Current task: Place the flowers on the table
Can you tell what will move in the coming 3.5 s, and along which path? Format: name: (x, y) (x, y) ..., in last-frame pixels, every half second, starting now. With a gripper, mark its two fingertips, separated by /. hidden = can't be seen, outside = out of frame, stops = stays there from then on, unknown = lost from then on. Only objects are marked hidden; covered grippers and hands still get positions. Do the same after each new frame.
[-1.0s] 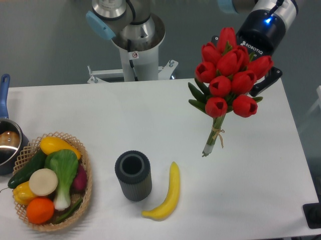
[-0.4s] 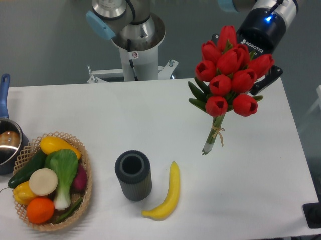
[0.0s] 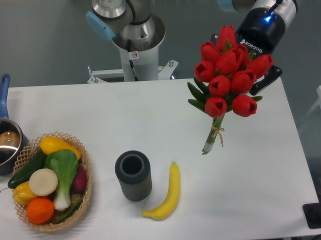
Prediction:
red tulip bouquet: (228, 82) (229, 96) (237, 110) (236, 120) (234, 129) (243, 150) (244, 152) (244, 152)
gripper: (229, 104)/(207, 91) (232, 115)/(210, 104) (248, 122)/(225, 116) (247, 117)/(228, 115) (241, 119)/(225, 118) (241, 130)/(226, 129) (262, 132)/(236, 129) (303, 125)/(270, 126)

